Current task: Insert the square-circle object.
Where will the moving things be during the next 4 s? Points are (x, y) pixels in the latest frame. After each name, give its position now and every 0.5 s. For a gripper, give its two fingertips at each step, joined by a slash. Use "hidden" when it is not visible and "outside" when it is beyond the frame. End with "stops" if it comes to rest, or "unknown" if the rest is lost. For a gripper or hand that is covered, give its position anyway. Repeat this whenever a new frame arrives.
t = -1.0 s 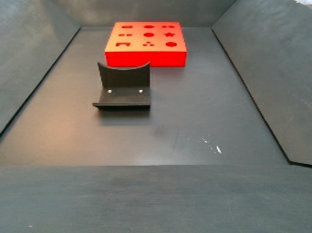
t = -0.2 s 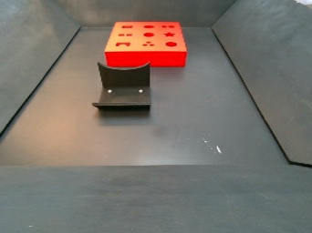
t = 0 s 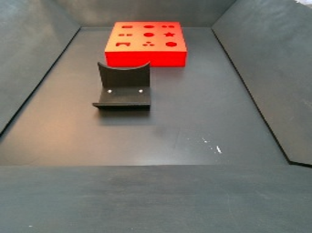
blue square-circle peg: hidden (158, 3) (161, 9) (170, 11) (172, 11) (171, 11) (170, 12) (170, 13) (167, 20)
robot gripper: outside outside (153, 3)/(169, 3) (162, 7)/(178, 7) (165, 7)/(180, 7) (164, 8)/(179, 8) (163, 9)/(178, 9) (163, 11)/(178, 11) (159, 21)/(174, 21)

